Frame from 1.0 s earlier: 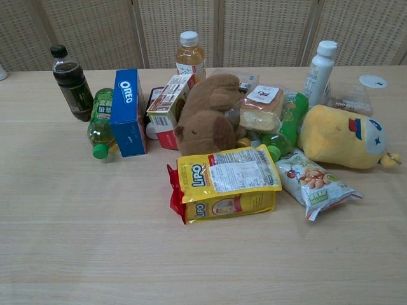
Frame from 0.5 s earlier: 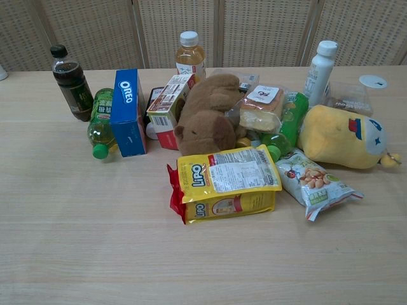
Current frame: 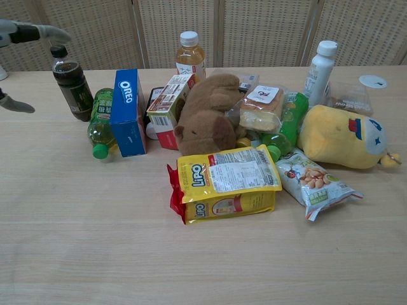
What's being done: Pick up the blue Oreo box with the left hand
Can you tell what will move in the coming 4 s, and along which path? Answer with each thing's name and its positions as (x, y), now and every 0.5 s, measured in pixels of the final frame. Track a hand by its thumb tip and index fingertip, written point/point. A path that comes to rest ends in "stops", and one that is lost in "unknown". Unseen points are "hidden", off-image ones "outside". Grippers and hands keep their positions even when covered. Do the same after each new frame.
blue Oreo box: (129, 112) (129, 112) (130, 112) (134, 113) (132, 114) (141, 97) (147, 65) (146, 25) (139, 1)
green tea bottle: (102, 122) (102, 122) (102, 122) (102, 122) (92, 130) stops
dark drink bottle with black cap: (72, 86) (72, 86) (72, 86) (70, 86) (55, 88) stops
red and white carton: (171, 111) (171, 111) (171, 111) (173, 110) (182, 104) (189, 95) stops
dark purple bottle with white cap: (156, 112) (156, 112) (157, 112) (161, 109) (165, 105) (164, 100) stops
amber drink bottle with white cap: (191, 67) (191, 67) (191, 67) (191, 66) (195, 62) (202, 55) stops
left robot hand: (34, 111)/(70, 39) (89, 116)/(128, 56) (111, 124)/(150, 77) (127, 132)/(152, 101) (138, 129)/(153, 98) (153, 108)/(163, 76) (154, 70)/(165, 38) (147, 15)/(162, 0) outside

